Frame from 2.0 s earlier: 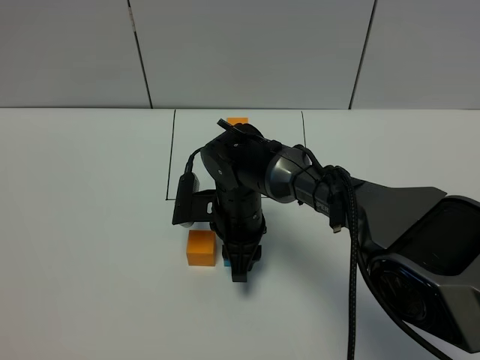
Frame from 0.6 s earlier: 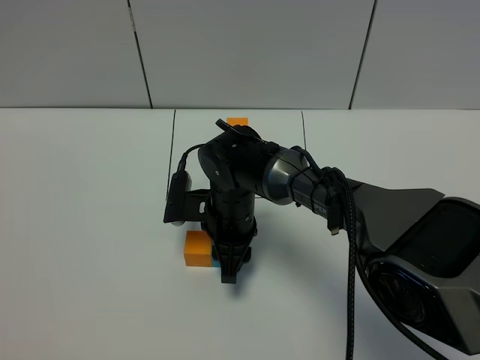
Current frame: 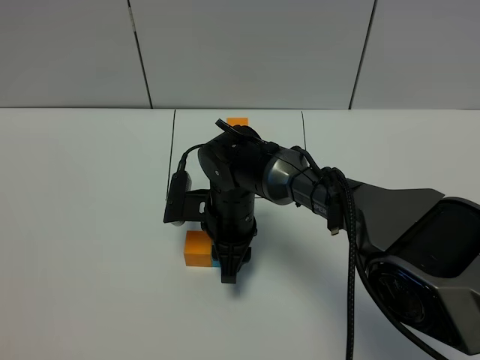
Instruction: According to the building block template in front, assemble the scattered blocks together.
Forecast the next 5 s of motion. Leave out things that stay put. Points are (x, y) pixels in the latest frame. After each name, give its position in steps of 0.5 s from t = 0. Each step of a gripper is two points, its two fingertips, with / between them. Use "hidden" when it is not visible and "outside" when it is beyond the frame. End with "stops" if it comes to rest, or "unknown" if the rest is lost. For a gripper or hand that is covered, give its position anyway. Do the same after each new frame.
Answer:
black robot gripper: (230, 265)/(230, 239) (228, 267)/(230, 226) (229, 242)/(236, 205) (248, 194)/(263, 165) (257, 172)/(273, 145) (242, 190)/(253, 160) (218, 244)/(223, 205) (211, 257)/(217, 217) (208, 264)/(215, 223) (207, 268)/(216, 227) (208, 272)/(217, 230)

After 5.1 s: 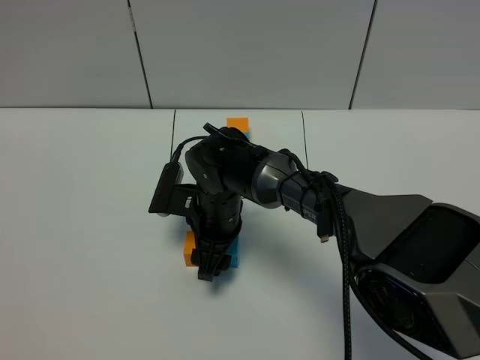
blue cube: (225, 250) (225, 250) (224, 253) (225, 238) (237, 214) (250, 209) (256, 218) (258, 231) (260, 243) (260, 251) (257, 254)
black robot gripper: (209, 272)/(217, 231) (208, 266)/(215, 238) (205, 264)/(217, 239) (204, 247)/(224, 224) (216, 219)/(246, 206) (231, 210)/(266, 206) (238, 218)/(271, 216) (241, 230)/(274, 228) (244, 243)/(275, 241) (244, 253)/(275, 251) (236, 256)/(272, 254)

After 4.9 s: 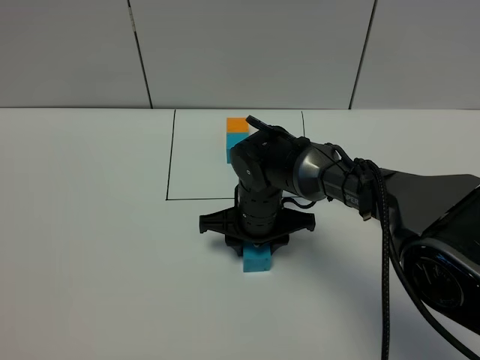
black robot gripper: (240, 256)/(271, 254) (229, 258)/(275, 254) (220, 239)/(271, 237) (237, 197)/(289, 196) (293, 164)/(346, 162) (350, 142)/(399, 141) (405, 172)/(436, 171) (461, 202)/(473, 202) outside outside outside

